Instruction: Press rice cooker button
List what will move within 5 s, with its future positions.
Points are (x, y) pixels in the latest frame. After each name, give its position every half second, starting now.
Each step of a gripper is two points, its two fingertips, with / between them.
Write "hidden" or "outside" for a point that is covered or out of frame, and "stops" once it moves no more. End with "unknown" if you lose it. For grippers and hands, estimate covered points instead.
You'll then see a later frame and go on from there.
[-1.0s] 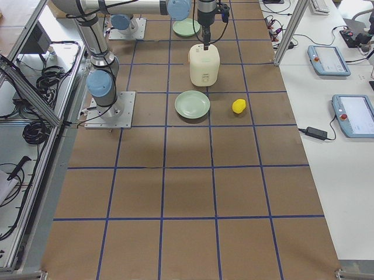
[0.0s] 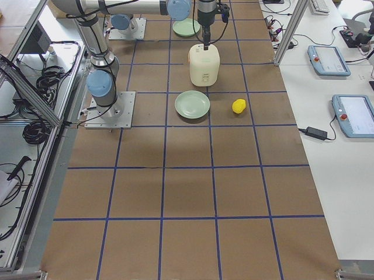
robot's right gripper: (204, 37)/(206, 50) (204, 42)/(205, 49) (205, 44)/(206, 49) (208, 38)/(209, 50) (211, 48)/(211, 49) (210, 50)/(210, 51) (209, 46)/(211, 51) (212, 53)/(212, 53) (207, 60)/(207, 60) (205, 58)/(205, 58) (205, 57)/(205, 57)

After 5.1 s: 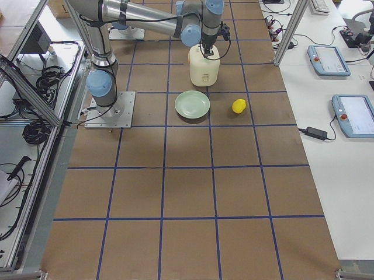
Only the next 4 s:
cream rice cooker lid: (205, 54) (205, 54) (205, 54) (205, 54) (205, 53) (204, 51) (203, 44) (203, 35) (203, 33)
robot's right gripper: (205, 57)/(205, 57) (206, 58)/(206, 58) (206, 59)/(206, 59) (206, 60)/(206, 60) (207, 58)/(207, 58) (208, 51)/(211, 57) (210, 41)/(214, 53) (210, 38)/(212, 49) (208, 38)/(209, 50)

